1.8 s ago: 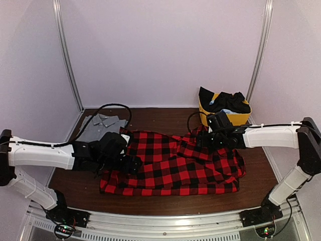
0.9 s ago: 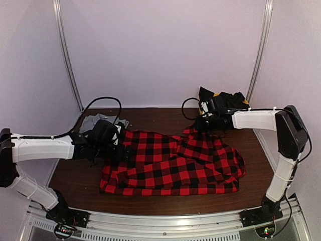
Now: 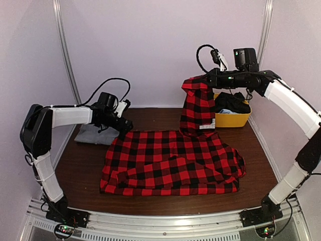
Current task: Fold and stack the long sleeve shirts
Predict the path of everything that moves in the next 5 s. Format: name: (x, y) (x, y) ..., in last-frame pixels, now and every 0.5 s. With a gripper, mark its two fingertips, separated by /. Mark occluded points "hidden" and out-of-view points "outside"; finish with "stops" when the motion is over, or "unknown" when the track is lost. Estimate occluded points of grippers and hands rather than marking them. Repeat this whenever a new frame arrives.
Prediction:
red and black plaid shirt: (177, 155) (177, 155) (177, 155) (177, 154) (177, 152) (178, 154) (180, 158) (181, 163) (180, 167) (177, 168) (176, 169)
left gripper: (132, 127)/(123, 137) (128, 128)/(121, 133) (126, 129)/(122, 131) (126, 129)/(124, 131) (123, 121)/(122, 123) (121, 126)/(120, 127) (119, 134)/(117, 135) (116, 143)/(114, 145) (119, 146)/(115, 150) (129, 139)/(121, 147) (157, 136)/(144, 146)
right gripper: (202, 78)/(203, 81) (205, 81)/(205, 83) (208, 80)/(209, 83) (214, 76)/(215, 78) (219, 74)/(219, 76) (229, 86)/(229, 89) (239, 100)/(239, 102) (242, 114)/(243, 116) (236, 123)/(237, 125) (223, 124)/(223, 126) (202, 125)/(203, 127)

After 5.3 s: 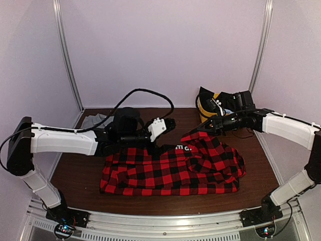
left gripper: (176, 146)/(160, 154) (193, 140)/(185, 153) (198, 141)/(192, 150) (205, 135)/(203, 139) (221, 165)/(219, 168) (233, 188)/(231, 192) (219, 175)/(216, 178) (176, 139)/(174, 141) (152, 133)/(150, 136) (142, 130)/(141, 133) (134, 131)/(133, 134)
right gripper: (197, 128)/(198, 130) (198, 132)/(199, 134) (198, 133)/(199, 135) (204, 128)/(205, 133) (213, 126)/(215, 130) (219, 124)/(222, 128) (218, 124)/(222, 128) (218, 126)/(222, 130) (217, 133)/(221, 136) (216, 141)/(221, 145) (215, 143)/(220, 148)

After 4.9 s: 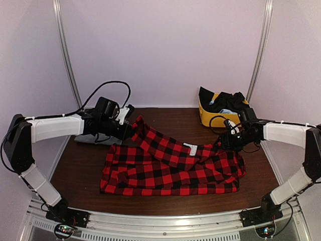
left gripper: (135, 131)/(133, 133) (132, 136)/(131, 138) (133, 140)/(132, 143) (135, 143)/(134, 146) (157, 122)/(156, 125) (189, 117)/(188, 120) (190, 127)/(189, 129) (168, 132)/(167, 135) (153, 137)/(151, 140) (148, 139)/(146, 142) (146, 140)/(145, 142)
right gripper: (216, 143)/(221, 148) (213, 144)/(217, 149) (202, 150)/(207, 155) (189, 158)/(194, 162) (202, 140)/(207, 144) (215, 132)/(220, 137) (216, 134)/(221, 138) (214, 140)/(219, 145) (212, 144)/(216, 149) (208, 146)/(213, 150) (203, 146)/(209, 150)

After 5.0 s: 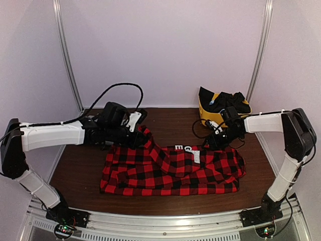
left gripper: (146, 140)/(145, 142) (145, 141)/(144, 143) (141, 143)/(140, 145) (138, 145)/(136, 147) (135, 147)/(133, 149) (134, 152)/(132, 154) (133, 155)/(130, 159) (132, 153)/(127, 163) (135, 147)/(129, 158) (142, 150)/(136, 160) (140, 159)/(132, 168)
right gripper: (203, 146)/(209, 150) (203, 151)/(207, 154) (203, 152)/(207, 155) (205, 151)/(209, 154) (206, 148)/(210, 152) (202, 140)/(207, 145) (200, 145)/(206, 149) (195, 151)/(200, 156) (180, 165)/(184, 170) (181, 169)/(187, 174) (195, 158)/(200, 166)

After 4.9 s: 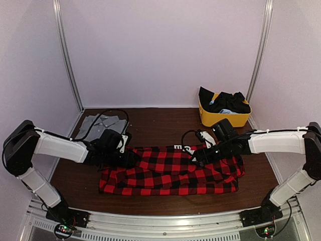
red and black plaid shirt: (172, 171) (171, 170) (164, 167) (145, 164) (146, 163) (151, 163) (163, 168) (163, 170) (164, 169) (165, 163) (168, 161)
left gripper: (140, 158)/(132, 168) (134, 166)/(127, 173) (126, 168)/(121, 176) (124, 167)/(118, 176) (128, 176)/(121, 186) (141, 185)/(133, 196) (163, 194)/(156, 199) (167, 193)/(160, 199) (160, 178)/(152, 186) (158, 175)/(150, 183) (163, 182)/(156, 190)
right gripper: (192, 158)/(197, 166) (211, 153)/(216, 161) (198, 148)/(203, 153) (171, 129)/(175, 135) (171, 123)/(175, 129) (181, 119)/(185, 125) (192, 123)/(197, 130) (185, 131)/(189, 137) (176, 127)/(180, 133) (170, 117)/(175, 123) (179, 111)/(184, 116)

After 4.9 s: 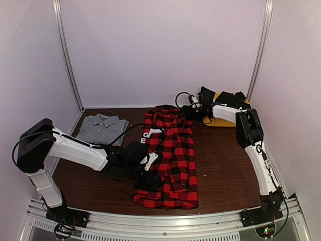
left gripper: (162, 182)/(156, 190) (166, 180)/(156, 188) (154, 160)/(143, 173) (135, 165)/(122, 180) (143, 197)/(126, 208) (158, 201)/(146, 212) (160, 202)/(147, 212) (152, 199)/(141, 209) (149, 199)/(141, 207) (148, 203)/(143, 208) (146, 201)/(144, 204)
right gripper: (179, 111)/(183, 117) (182, 105)/(188, 110) (199, 120)/(205, 129) (206, 148)/(218, 160) (192, 188)/(205, 200) (188, 196)/(197, 210) (188, 199)/(198, 210) (184, 202)/(192, 212) (178, 202)/(186, 211) (177, 202)/(182, 209) (182, 201)/(184, 204)

